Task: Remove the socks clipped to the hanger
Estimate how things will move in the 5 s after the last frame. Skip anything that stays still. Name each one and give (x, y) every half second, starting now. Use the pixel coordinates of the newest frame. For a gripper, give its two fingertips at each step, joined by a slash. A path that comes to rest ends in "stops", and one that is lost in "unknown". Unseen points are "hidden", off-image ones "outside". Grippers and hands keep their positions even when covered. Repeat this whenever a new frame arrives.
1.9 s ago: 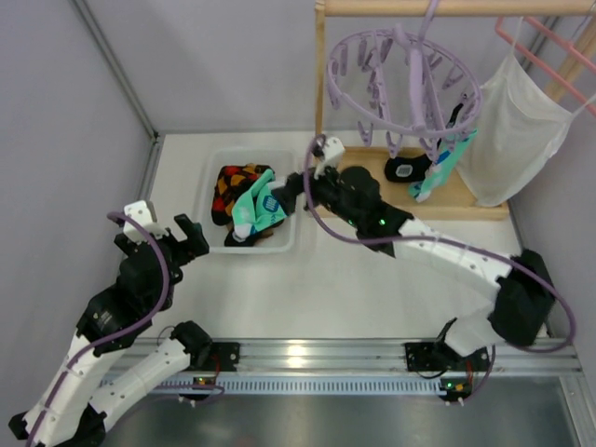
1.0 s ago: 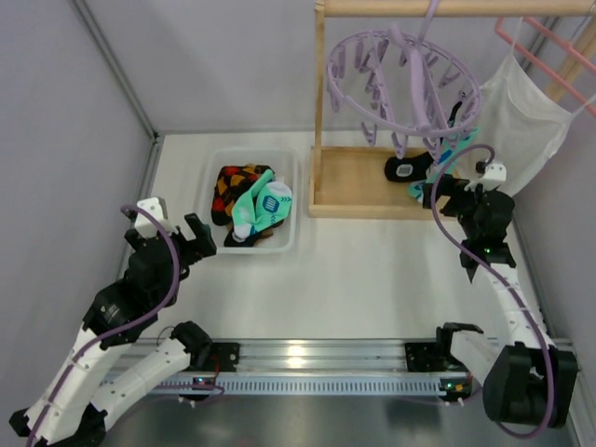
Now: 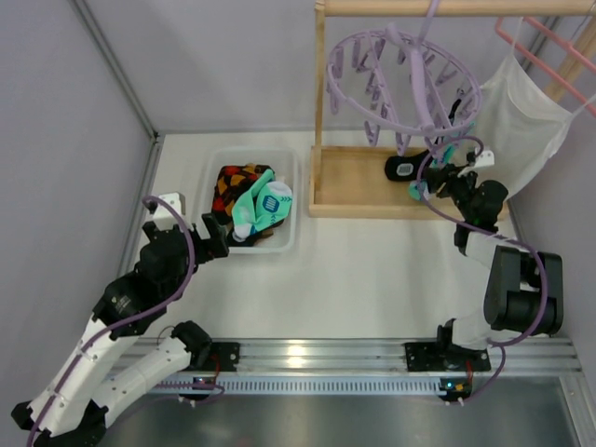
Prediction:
mint green sock: (438, 165) (412, 170) (390, 181) (366, 188) (329, 168) (329, 175) (329, 175) (331, 186) (342, 207) (363, 229) (341, 233)
black sock with blue patches: (421, 156) (421, 154) (432, 166) (425, 168) (408, 177) (399, 181) (396, 182) (395, 181) (397, 180) (404, 177) (409, 176)
round purple clip hanger: (403, 87) (403, 89) (400, 85) (402, 79) (407, 82) stops
robot's left gripper: (187, 234)/(224, 229) (212, 214)/(246, 212) (298, 146)/(335, 155) (339, 130)/(386, 144) (354, 136)/(395, 151) (326, 122)/(360, 128) (334, 125)/(357, 130) (333, 119)/(349, 122) (340, 118)/(348, 121) (323, 130)/(353, 138) (238, 161)/(281, 159)
robot's right gripper: (426, 167)/(438, 166) (398, 170)/(399, 170) (368, 181)/(369, 181) (338, 169)/(339, 169) (311, 168)/(312, 168) (307, 171)/(308, 171) (307, 177)/(308, 176) (309, 179)/(310, 179) (309, 192)/(310, 191) (338, 233)/(339, 232) (330, 243)/(331, 243)

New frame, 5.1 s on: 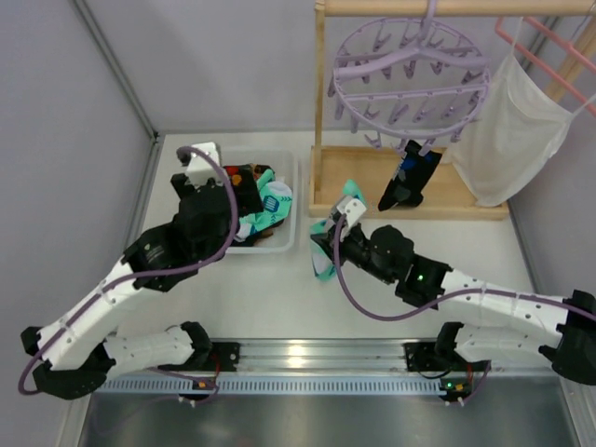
mint green sock: (333, 233) (269, 191) (251, 195) (250, 203) stops
black sock with blue patches: (410, 176) (417, 178) (421, 177) (423, 177) (421, 176) (417, 177) (417, 176) (400, 177) (384, 178) (374, 179) (370, 180)
robot's left gripper: (212, 186)/(254, 180) (147, 223)/(187, 209) (148, 232)/(188, 218) (150, 233)/(189, 219) (178, 233)/(216, 224) (322, 227)/(351, 237) (384, 181)/(402, 195) (407, 195)/(407, 195) (378, 200)/(378, 200) (359, 195)/(359, 195) (358, 197)/(358, 197)
robot's right gripper: (313, 234)/(313, 233) (232, 180)/(233, 179) (241, 214)/(243, 213) (229, 198)/(255, 185) (321, 222)/(351, 208) (420, 229)/(453, 224) (408, 245)/(441, 233) (420, 240)/(454, 232) (397, 216)/(436, 211) (375, 166)/(404, 159) (367, 152)/(395, 145)

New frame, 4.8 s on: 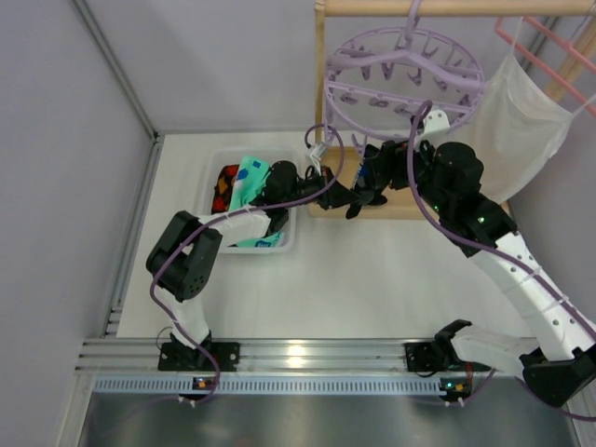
mint green sock: (248, 203) (248, 203) (248, 203) (248, 203) (248, 203) (248, 203) (229, 209) (223, 210) stops
black sock with blue patches: (371, 180) (370, 180) (369, 179) (368, 178) (364, 183) (350, 210) (326, 240) (321, 240) (318, 234) (313, 222) (305, 223)
round purple clip hanger: (404, 87) (404, 84) (403, 84) (401, 84) (399, 84) (393, 87) (356, 97) (345, 101) (345, 105) (344, 100) (343, 95)
wooden rack: (433, 114) (433, 114) (431, 114) (430, 114) (429, 114) (425, 114) (391, 121) (380, 123) stops
clear plastic bin: (247, 200) (247, 200) (247, 200) (247, 200) (247, 200) (247, 200) (227, 205) (221, 207) stops
white cloth: (511, 133) (511, 133) (510, 134) (510, 134) (509, 134) (507, 133) (465, 130) (455, 129) stops
pink hanger: (555, 58) (555, 58) (555, 60) (554, 62) (554, 64) (552, 65) (506, 67) (495, 64) stops
mint green sock: (260, 205) (260, 205) (260, 205) (260, 205) (260, 205) (260, 205) (242, 207) (236, 208) stops
red and orange argyle socks: (237, 194) (237, 194) (237, 194) (237, 194) (237, 194) (237, 194) (215, 199) (209, 201) stops
robot's left gripper: (359, 197)/(359, 197) (358, 198)/(358, 198) (357, 197)/(357, 197) (356, 196)/(356, 196) (356, 198)/(356, 198) (346, 214)/(346, 214) (316, 222)/(316, 222) (319, 221)/(319, 221) (314, 217)/(314, 217) (313, 209)/(313, 209) (312, 210)/(312, 210)
robot's right gripper: (366, 160)/(393, 152) (365, 150)/(393, 143) (374, 142)/(392, 139) (377, 140)/(385, 138) (380, 135)/(388, 134) (381, 136)/(388, 134) (382, 138)/(393, 134) (387, 137)/(402, 134) (382, 144)/(401, 138) (391, 143)/(413, 136) (388, 152)/(410, 145)

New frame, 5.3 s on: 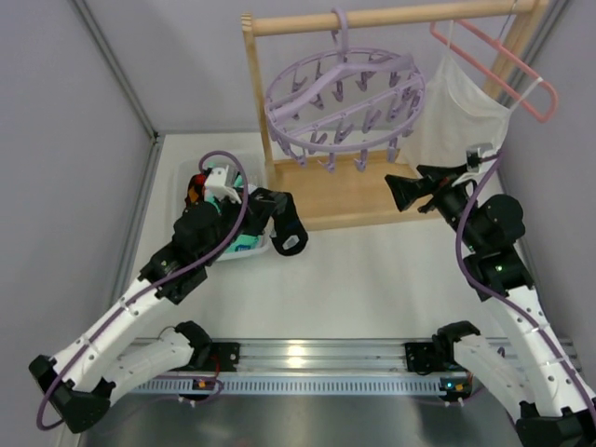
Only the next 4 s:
black sock with blue patches: (287, 224) (233, 207) (224, 207) (232, 209) stops
robot's left gripper: (274, 204)/(274, 204) (216, 189)/(216, 189) (218, 181)/(218, 181) (238, 208)/(246, 205) (204, 186)/(234, 171) (173, 209)/(209, 202) (166, 237)/(203, 235) (162, 240)/(199, 238) (161, 240)/(199, 239)
robot's right gripper: (389, 174)/(419, 165) (408, 196)/(441, 188) (404, 207)/(436, 198) (398, 217)/(429, 208) (401, 218)/(433, 209) (428, 218)/(467, 214) (453, 233)/(497, 229) (457, 235)/(503, 233) (453, 236)/(498, 234)

